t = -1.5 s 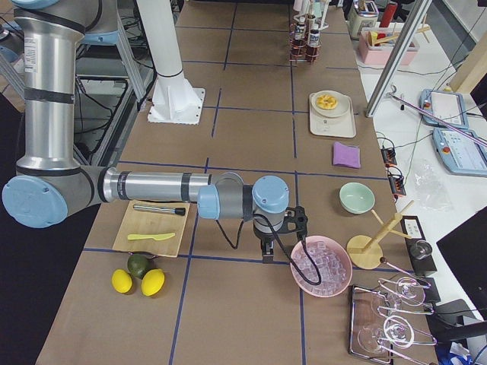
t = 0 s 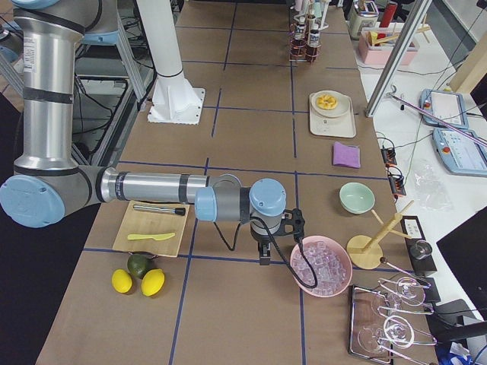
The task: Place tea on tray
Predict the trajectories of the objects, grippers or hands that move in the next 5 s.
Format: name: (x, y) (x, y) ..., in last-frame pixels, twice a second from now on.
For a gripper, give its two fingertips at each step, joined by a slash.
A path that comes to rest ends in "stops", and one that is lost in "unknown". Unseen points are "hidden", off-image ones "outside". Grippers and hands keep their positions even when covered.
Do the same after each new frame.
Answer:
robot's left gripper: (293, 7)/(292, 13) (296, 10)/(297, 16) (295, 17)/(296, 22) (296, 21)/(296, 27) (297, 19)/(298, 25) (301, 16)/(301, 21) stops

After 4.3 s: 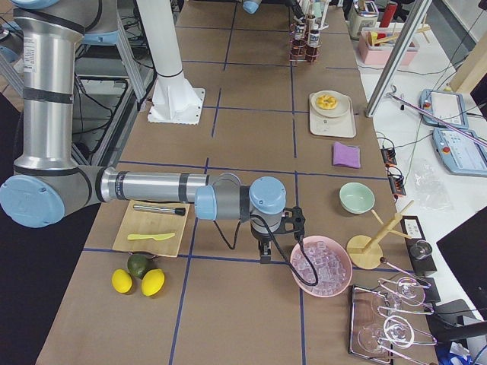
dark tea bottle with white cap: (298, 40) (298, 40) (298, 40) (299, 37) (299, 35) (300, 31) (300, 25) (301, 20) (296, 16) (290, 12) (287, 19)
robot's left gripper: (303, 18)/(304, 23) (303, 19)/(303, 23) (303, 20)/(303, 23) (304, 19)/(304, 22) (306, 15)/(306, 17) (308, 9)/(308, 11) (309, 6)/(309, 8) (309, 3)/(309, 5) outside outside outside

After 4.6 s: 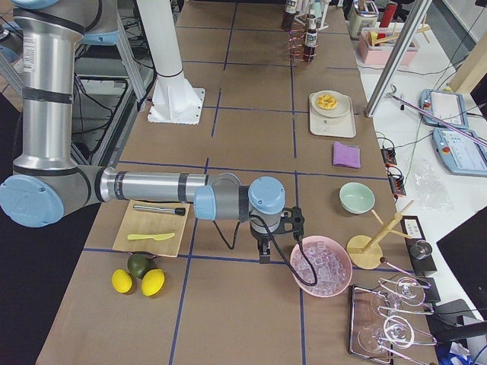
dark tea bottle with white cap: (289, 11) (287, 21) (285, 30) (283, 42) (285, 63) (286, 83) (287, 91) stops
robot's left gripper: outside outside (293, 2)/(292, 4) (291, 22)/(290, 25) (291, 45)/(292, 49) (291, 65)/(292, 68) (290, 74)/(290, 78) (288, 72)/(289, 78) (282, 59)/(281, 68) (277, 57)/(277, 65) (275, 42)/(274, 51)

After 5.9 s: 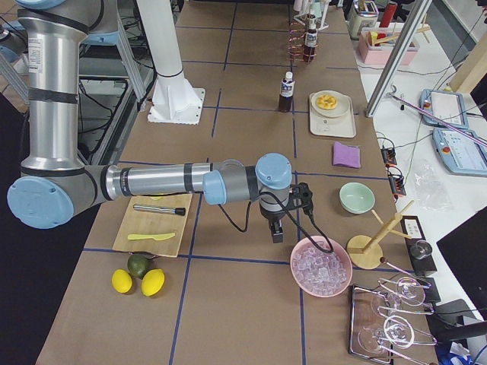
dark tea bottle with white cap: (286, 94) (286, 94) (286, 94) (286, 94) (286, 94) (286, 94) (289, 93) (293, 91) (297, 90) (308, 97) (322, 110)
robot's right gripper: (271, 212)/(276, 238) (280, 173)/(286, 195) (283, 110)/(286, 129) (282, 75)/(282, 90) (288, 59)/(287, 72) (289, 67)/(289, 78) (288, 73)/(289, 81) (288, 75)/(288, 80) (291, 73)/(291, 77) (313, 75)/(314, 79) (331, 92)/(332, 97)

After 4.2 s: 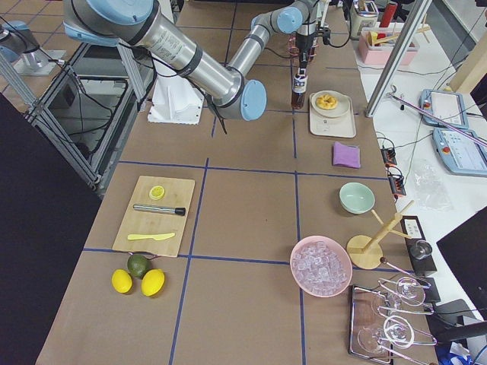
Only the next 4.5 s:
dark tea bottle with white cap: (299, 90) (313, 102) (327, 114) (326, 115) (326, 115) hidden hidden hidden hidden (326, 115)
robot's right gripper: (298, 71)/(298, 75) (323, 82)/(324, 86) (332, 95)/(333, 99) (330, 95)/(332, 101) (335, 80)/(338, 93) (335, 95)/(341, 109) (318, 155)/(330, 173) (270, 217)/(278, 241) (254, 226)/(258, 251) (256, 219)/(261, 244)

